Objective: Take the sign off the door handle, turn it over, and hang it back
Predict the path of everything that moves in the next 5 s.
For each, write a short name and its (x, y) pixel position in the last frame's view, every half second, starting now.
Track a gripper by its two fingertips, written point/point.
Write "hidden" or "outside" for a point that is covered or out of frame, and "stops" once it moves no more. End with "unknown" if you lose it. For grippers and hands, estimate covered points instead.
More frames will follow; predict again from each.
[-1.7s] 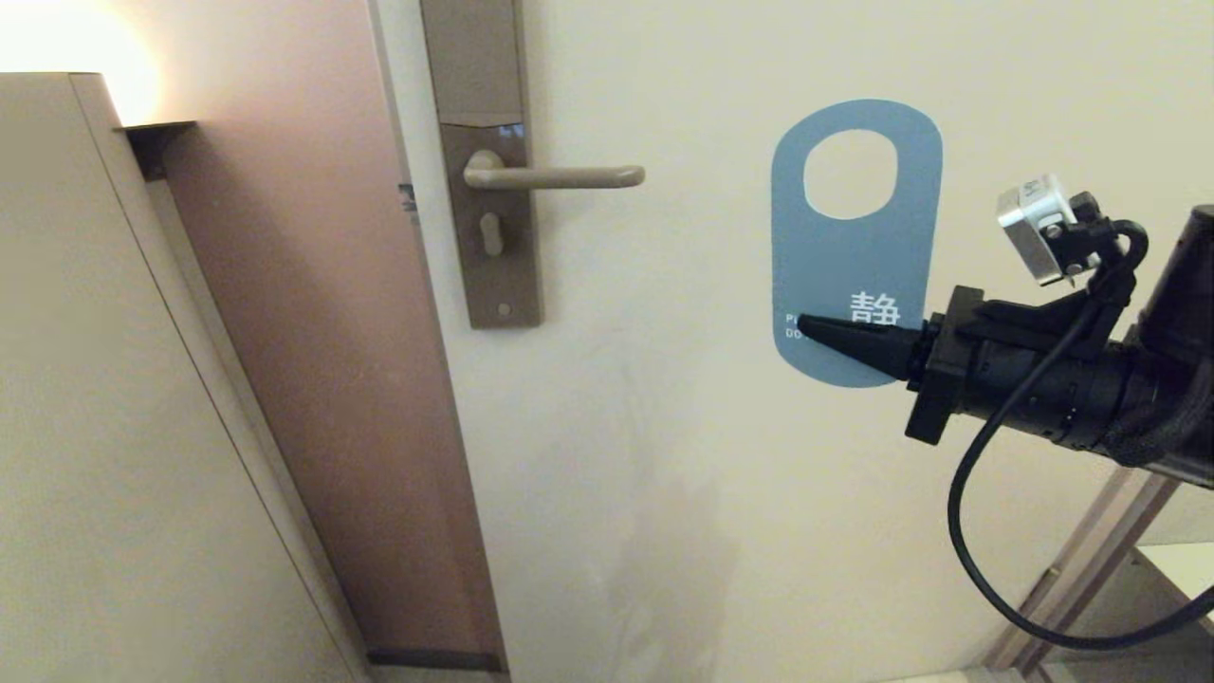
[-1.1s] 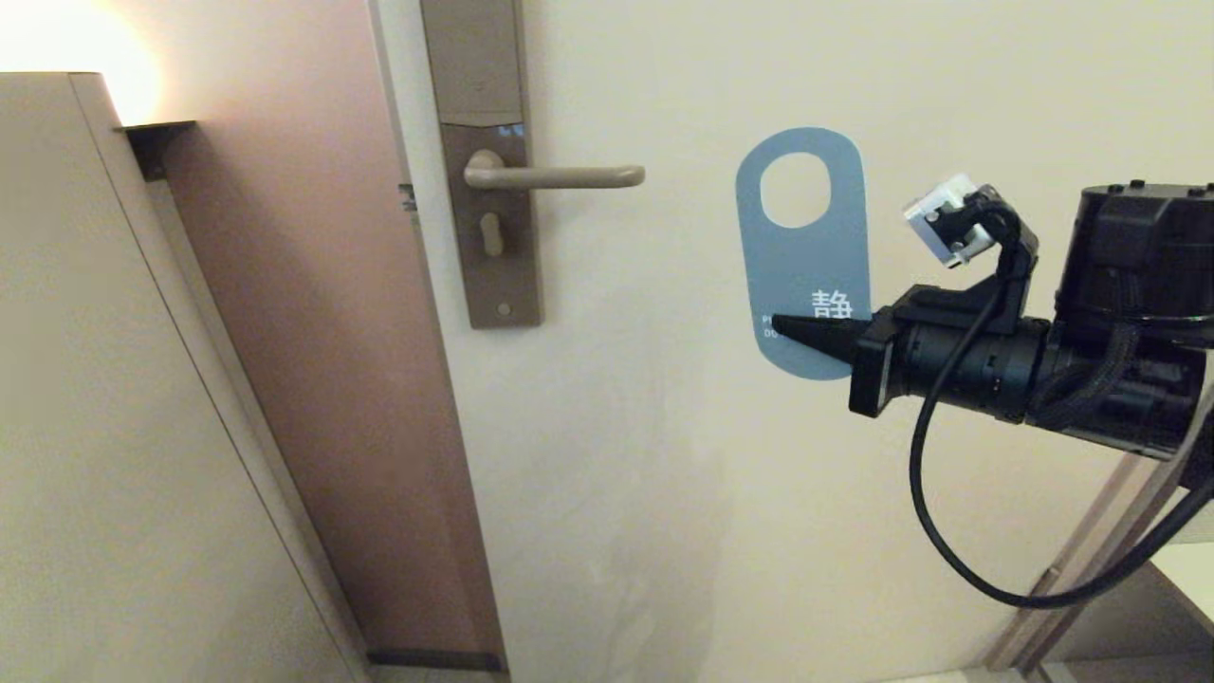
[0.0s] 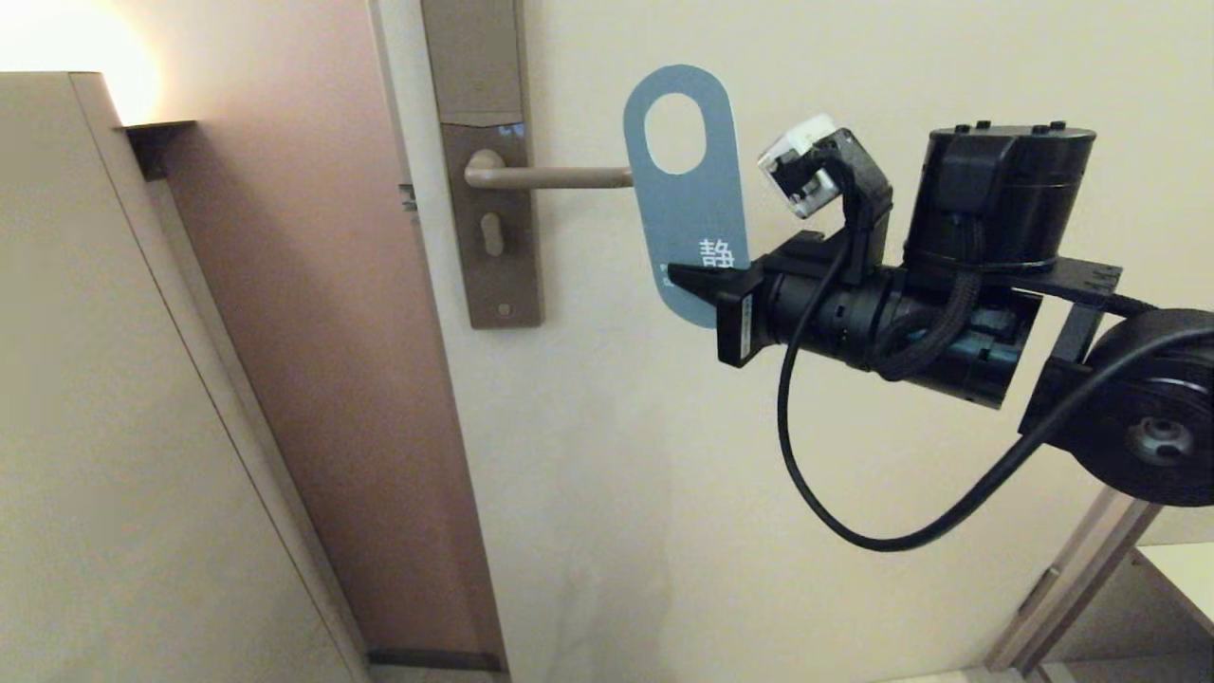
blue and white door hanger sign: (689, 197) (686, 206) (681, 215) (663, 220) (632, 231) (602, 245) (579, 252) (562, 253) (545, 254) (529, 254) (532, 257)
robot's right gripper: (672, 264)/(675, 262) (680, 266)/(683, 265) (671, 268)/(674, 267) (647, 276)/(650, 274) (618, 286)/(621, 284) (587, 295)/(590, 293) (557, 298)/(560, 296) (534, 316)/(576, 290) (517, 327)/(595, 280) (518, 344)/(608, 279) (561, 319)/(604, 288)

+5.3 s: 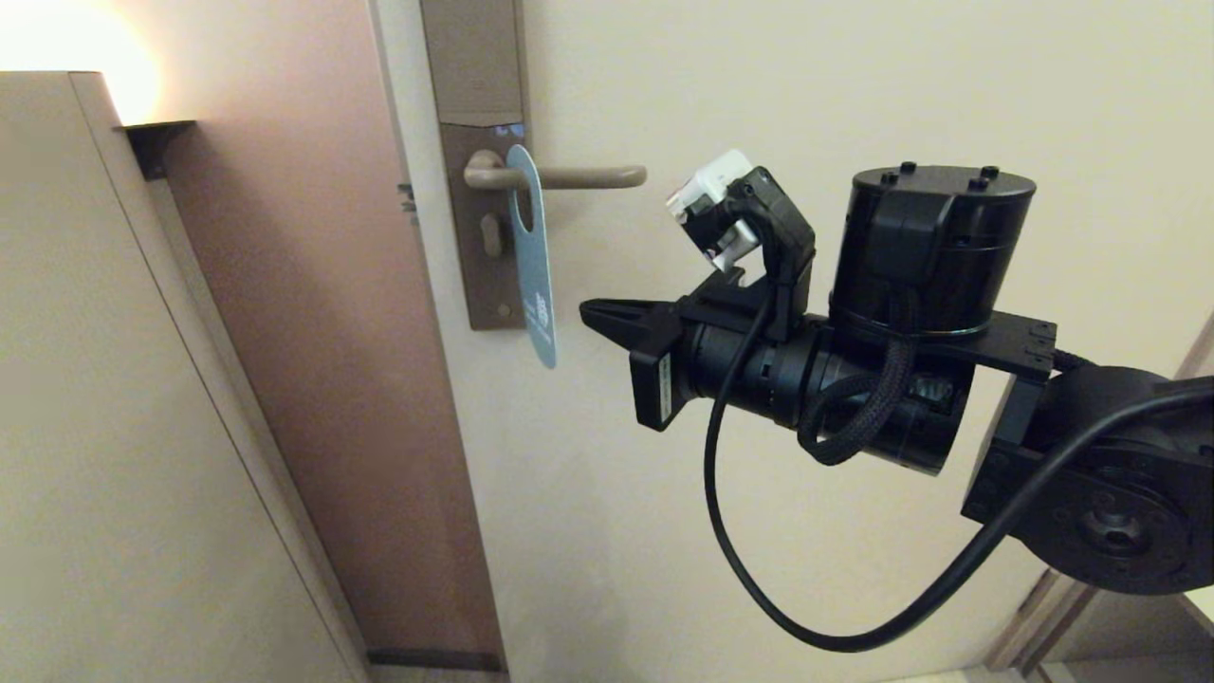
blue and white door hanger sign: (533, 258) (530, 258) (514, 252) (512, 243) stops
robot's right gripper: (583, 303)/(585, 301) (563, 286)/(565, 285) (532, 270)/(534, 268) (509, 246)/(510, 244) (515, 218)/(517, 217) (499, 227)/(501, 225) (494, 239)/(496, 238) (461, 237)/(463, 236) (458, 245)/(460, 244) (459, 230)/(461, 228) (503, 240)/(505, 238)

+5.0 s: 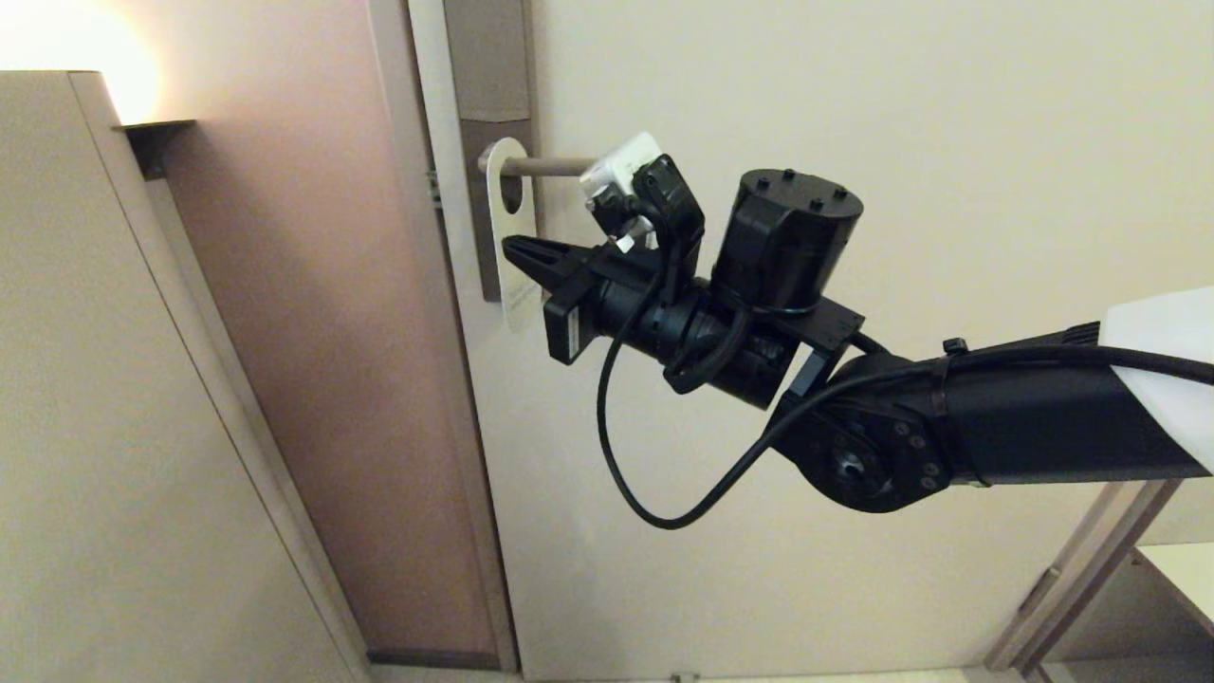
robot's right gripper: (503, 240)/(505, 238) (512, 229)/(514, 228) (505, 245)/(507, 244) (496, 236)/(497, 234) (492, 252)/(493, 251) (494, 245)/(495, 244) (501, 235)/(503, 234) (500, 219)/(501, 218) (497, 211)/(498, 210) (499, 219)/(500, 218) (515, 233)/(516, 232)

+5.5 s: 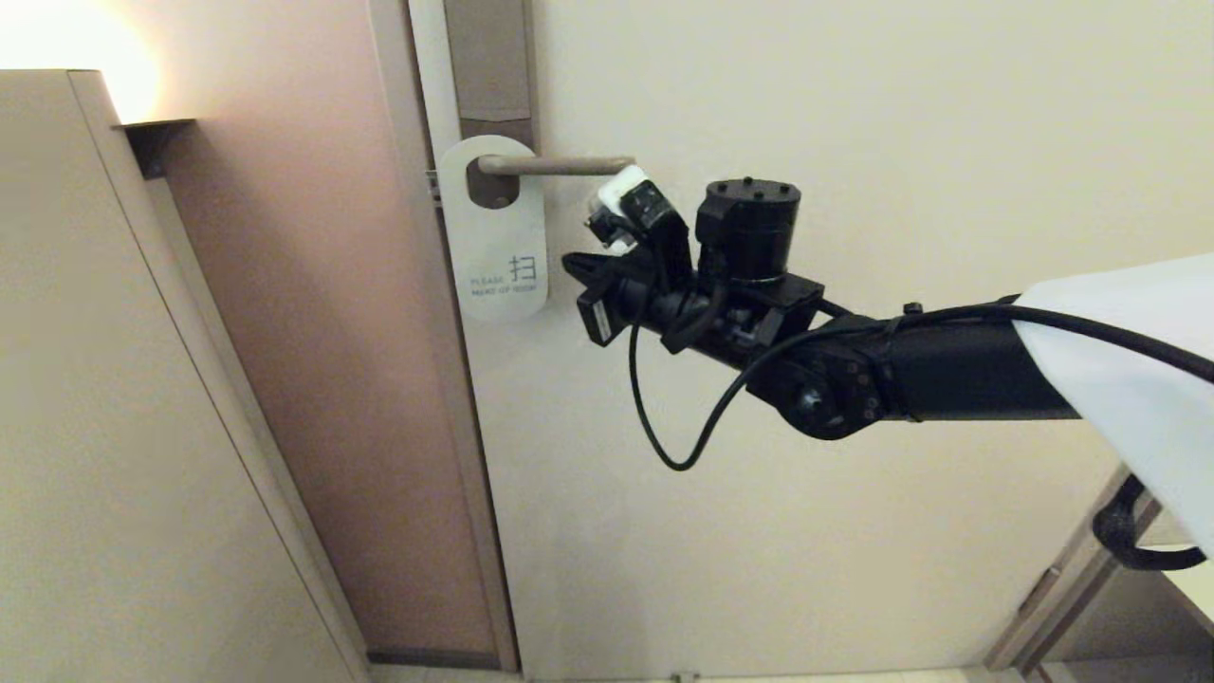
robot's right gripper: (567, 254)/(569, 253) (708, 254)/(710, 253) (886, 284)/(888, 283) (1048, 417)/(1051, 416) (1159, 580)/(1161, 579) (1193, 668)/(1196, 667) outside outside outside stops

